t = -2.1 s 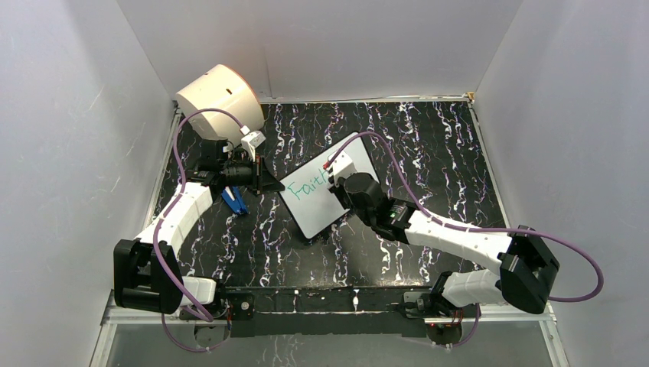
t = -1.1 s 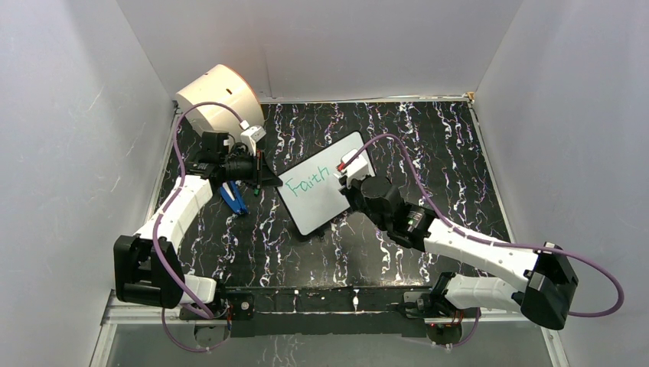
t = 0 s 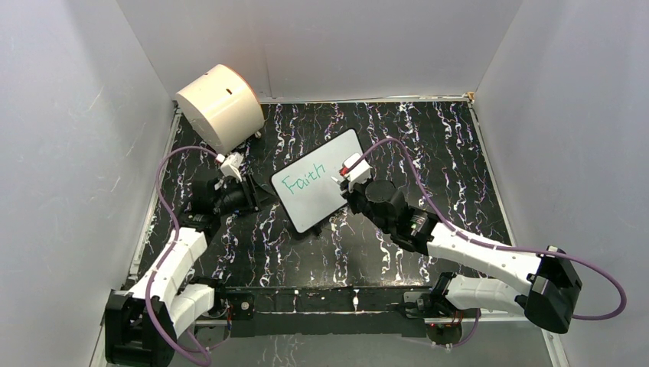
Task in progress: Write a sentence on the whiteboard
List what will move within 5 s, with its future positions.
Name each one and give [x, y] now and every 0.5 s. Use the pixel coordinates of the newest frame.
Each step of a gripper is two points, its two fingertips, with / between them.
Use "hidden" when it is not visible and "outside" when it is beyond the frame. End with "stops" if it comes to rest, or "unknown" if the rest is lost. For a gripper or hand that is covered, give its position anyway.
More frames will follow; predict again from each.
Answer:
robot's left gripper: [273, 199]/[278, 198] [281, 203]/[285, 202] [286, 203]/[289, 202] [282, 204]/[285, 204] [275, 200]/[279, 199] [269, 201]/[275, 199] [263, 169]/[273, 168] [289, 146]/[298, 147] [311, 156]/[316, 158] [315, 161]/[316, 161] [315, 163]/[315, 163]

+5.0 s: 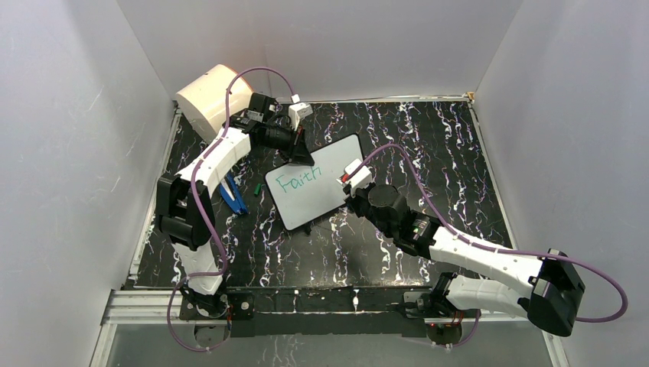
white marker pen: [347, 189] [347, 187] [347, 184] [344, 183] [343, 179] stops
robot's right gripper: [346, 188]/[348, 187] [346, 186]/[348, 184] [345, 182]/[347, 180] [342, 176]/[344, 174] stops

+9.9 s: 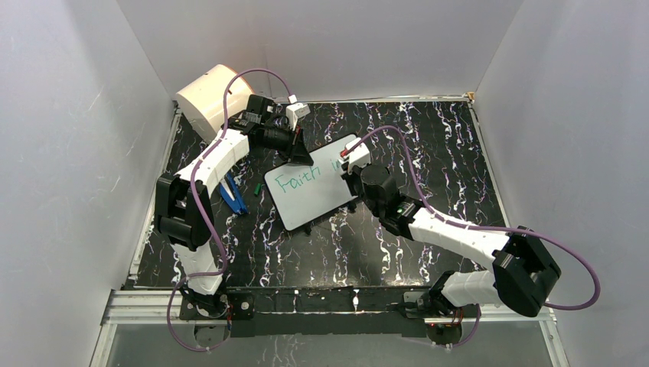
white marker pen: [348, 170] [350, 170] [350, 171] [351, 172] [352, 174] [347, 182] [340, 188] [331, 193] [323, 196] [321, 200] [316, 209]
robot's left gripper: [313, 163]/[314, 163] [313, 163]/[314, 163] [313, 163]/[313, 163] [313, 163]/[313, 163] [309, 161]/[313, 163] [285, 153]/[292, 157] [273, 168]/[276, 169] [278, 171]/[278, 171] stops
robot's right gripper: [346, 168]/[348, 167] [348, 169]/[350, 167] [349, 171]/[351, 170] [351, 175]/[352, 174] [350, 173]/[352, 172] [346, 182]/[348, 181] [337, 189]/[339, 187] [329, 194]/[331, 192] [320, 198]/[322, 196] [319, 200]/[321, 199] [313, 207]/[315, 205]

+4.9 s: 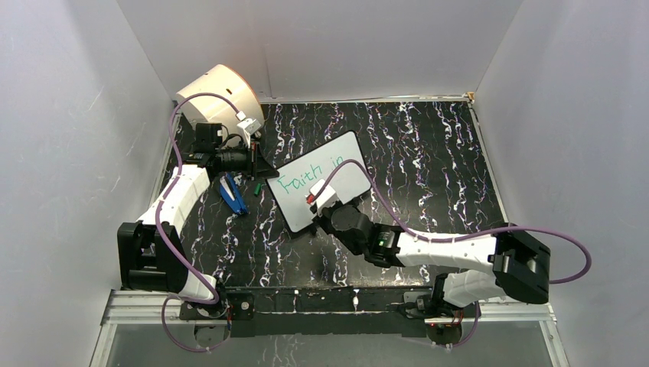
white marker pen: [316, 208] [310, 216] [306, 218] [304, 219] [302, 220] [304, 219] [304, 219] [300, 218] stops
robot's right gripper: [314, 205]/[316, 203] [308, 212]/[310, 210] [303, 215]/[305, 213] [300, 215]/[301, 214] [303, 217]/[304, 216] [305, 219]/[307, 218] [308, 215]/[309, 214] [304, 212]/[305, 211] [306, 213]/[307, 211] [306, 218]/[307, 216] [304, 226]/[305, 225]

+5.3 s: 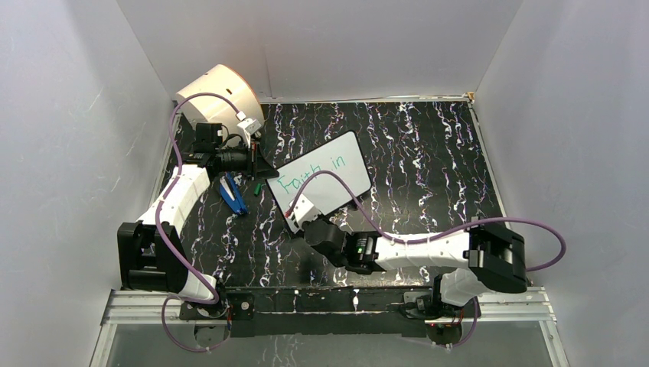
robot's right gripper: [306, 220]/[307, 219] [309, 210]/[311, 209] [309, 210]/[311, 209] [308, 210]/[310, 209] [307, 211]/[309, 210] [307, 214]/[309, 213] [310, 215]/[311, 214] [313, 212]/[315, 211] stops

